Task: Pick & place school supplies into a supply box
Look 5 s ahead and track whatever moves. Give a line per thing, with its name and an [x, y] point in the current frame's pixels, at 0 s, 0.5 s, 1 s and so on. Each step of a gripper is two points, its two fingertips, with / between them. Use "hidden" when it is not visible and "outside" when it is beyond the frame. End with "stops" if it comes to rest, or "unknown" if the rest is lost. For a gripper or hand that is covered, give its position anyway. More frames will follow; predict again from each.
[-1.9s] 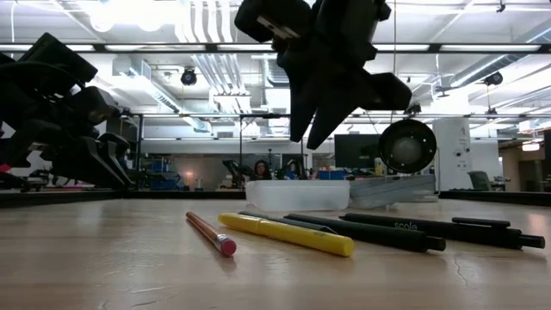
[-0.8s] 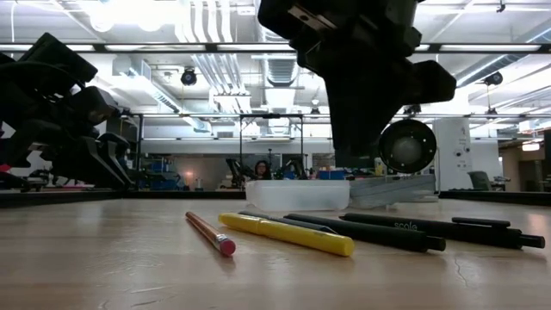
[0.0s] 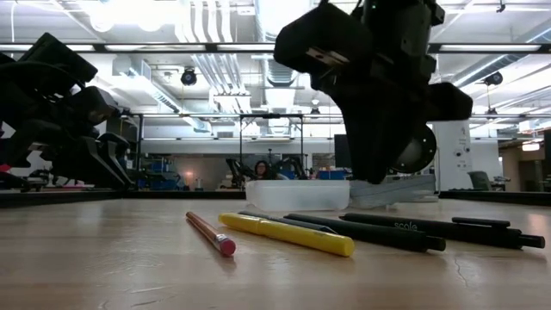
black pen with white logo: [443, 231] [443, 231] [456, 230] [402, 204] [347, 178] [321, 167] [314, 164] [310, 163] hidden hidden hidden
robot's right gripper: [361, 177]/[371, 179] [380, 214]/[389, 215] [396, 231]/[406, 231] [387, 220]/[388, 220] [320, 182]/[322, 182] [286, 161]/[287, 161] [286, 142]/[287, 142] [308, 166]/[309, 166] [311, 170]/[315, 171] [307, 168]/[314, 169] [294, 156]/[300, 157]

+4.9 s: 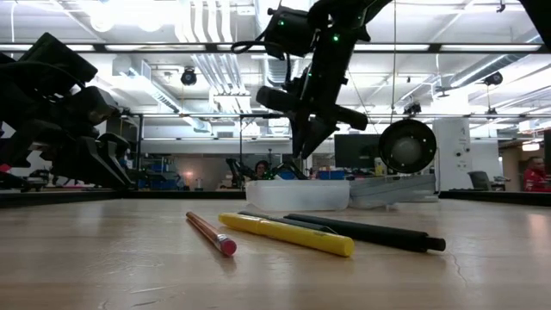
robot's right gripper: [296, 158]/[302, 159] [288, 155]/[296, 157] [282, 149]/[290, 153] [242, 116]/[252, 124] [212, 75]/[222, 86] [182, 13]/[190, 28] [209, 58]/[225, 76] [296, 132]/[310, 141] [293, 155]/[306, 161] [276, 148]/[290, 155] [278, 147]/[290, 154]

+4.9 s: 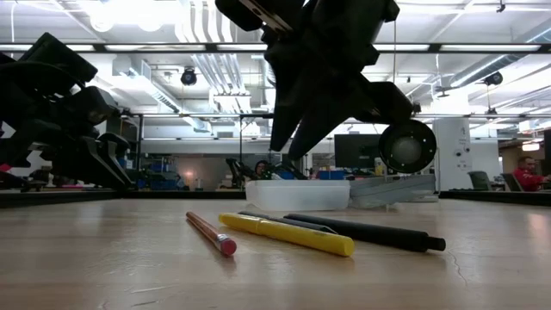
black click pen: [367, 232] [367, 232] [366, 233] [367, 233] [382, 228] [387, 226] [357, 218] [292, 171] [286, 152] [298, 141] [312, 159]
robot's right gripper: [277, 148]/[290, 155] [293, 159]/[305, 165] [318, 208]/[329, 211] [318, 246]/[329, 247] [347, 251]/[351, 250] [354, 247]/[357, 246] [333, 225]/[334, 225] [265, 161]/[267, 161] [263, 153]/[264, 153] [288, 138]/[289, 138] [304, 155]/[305, 155]

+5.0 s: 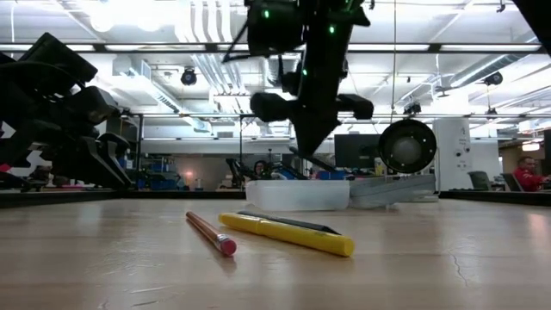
robot's right gripper: [304, 155]/[305, 155] [303, 163]/[304, 163] [300, 163]/[307, 163] [299, 164]/[306, 163] [290, 163]/[298, 164] [280, 160]/[289, 161] [256, 145]/[266, 150] [172, 89]/[183, 101] [191, 123]/[203, 134] [254, 164]/[266, 171] [243, 159]/[256, 166]

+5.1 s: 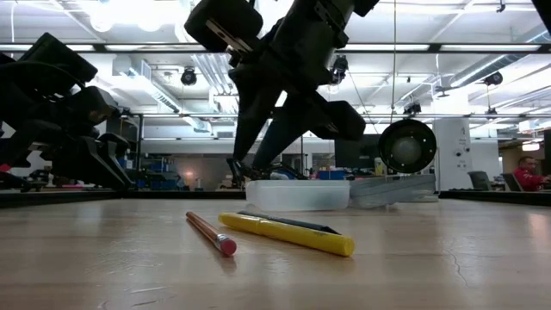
black pen: [289, 223] [289, 223] [302, 222] [342, 220] [350, 220] [350, 218] [307, 181] [278, 150] [295, 152] [305, 164] [313, 169]
robot's right gripper: [240, 157]/[254, 165] [239, 167]/[251, 173] [264, 225]/[273, 228] [316, 235]/[322, 233] [315, 234]/[321, 233] [320, 234]/[322, 234] [283, 179]/[284, 179] [255, 134]/[256, 134] [281, 146]/[282, 146] [295, 154]/[298, 154] [305, 165]/[308, 164]

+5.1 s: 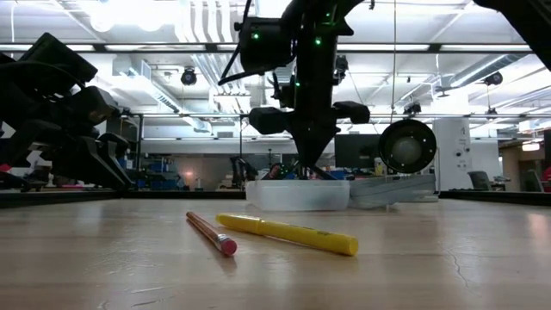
robot's right gripper: [306, 166]/[310, 165] [307, 168]/[314, 167] [302, 165]/[313, 162] [300, 163]/[305, 159] [267, 107]/[258, 114] [300, 24]/[293, 31] outside outside outside outside outside/[455, 4]

